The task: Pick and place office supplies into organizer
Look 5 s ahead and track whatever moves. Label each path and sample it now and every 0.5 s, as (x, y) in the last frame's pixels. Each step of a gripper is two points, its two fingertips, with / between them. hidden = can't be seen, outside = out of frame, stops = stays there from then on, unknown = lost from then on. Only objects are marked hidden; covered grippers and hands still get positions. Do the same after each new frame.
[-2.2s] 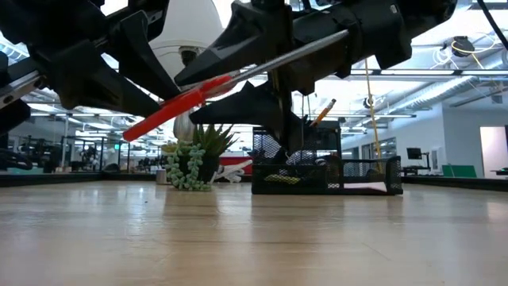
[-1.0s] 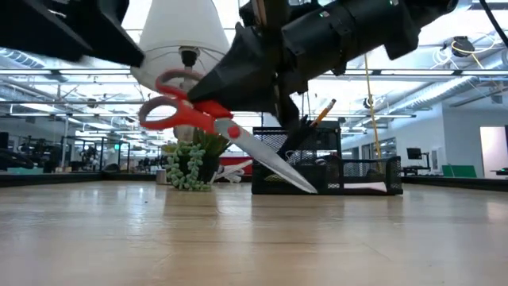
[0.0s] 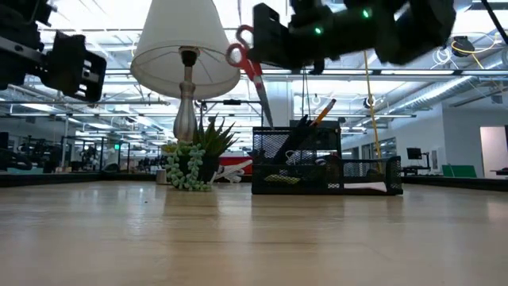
red-handled scissors: (251, 70) (257, 66) (255, 88) (254, 103) (254, 110) (257, 113) (261, 111) (268, 112) (282, 124) stops
black mesh desk organizer: (321, 164) (319, 164) (318, 164) (318, 164) (318, 164) (314, 164) (307, 163) (302, 163) stops
robot's left gripper: (77, 36)/outside (105, 67)/(53, 40) (122, 63)/(92, 42) (121, 74)/(98, 57) (121, 75)/(98, 58) (121, 75)/(97, 58) (121, 77)/(99, 62) (130, 75)/(112, 55) (128, 73)/(108, 53) (136, 55)/(117, 34) (129, 30)/(109, 6)
robot's right gripper: (246, 48)/(249, 49) (257, 47)/(259, 48) (255, 65)/(256, 66) (251, 89)/(254, 89) (252, 100)/(255, 100) (247, 98)/(259, 100) (244, 62)/(255, 69) (257, 51)/(267, 58) (274, 53)/(278, 62) (342, 50)/(332, 64) (387, 41)/(372, 55)

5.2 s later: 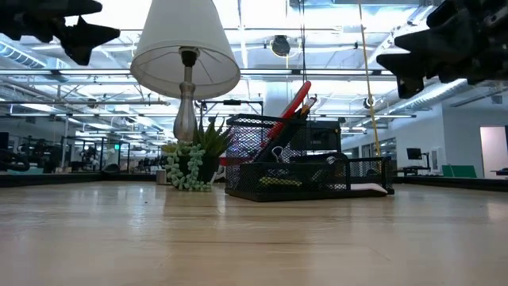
robot's left gripper: (122, 31)/(104, 8) (103, 31)/(75, 9) (122, 67)/(104, 52) (128, 76)/(114, 65) stops
robot's right gripper: (391, 38)/(375, 53) (411, 31)/(391, 47) (403, 38)/(386, 49) (392, 74)/(381, 84) stops

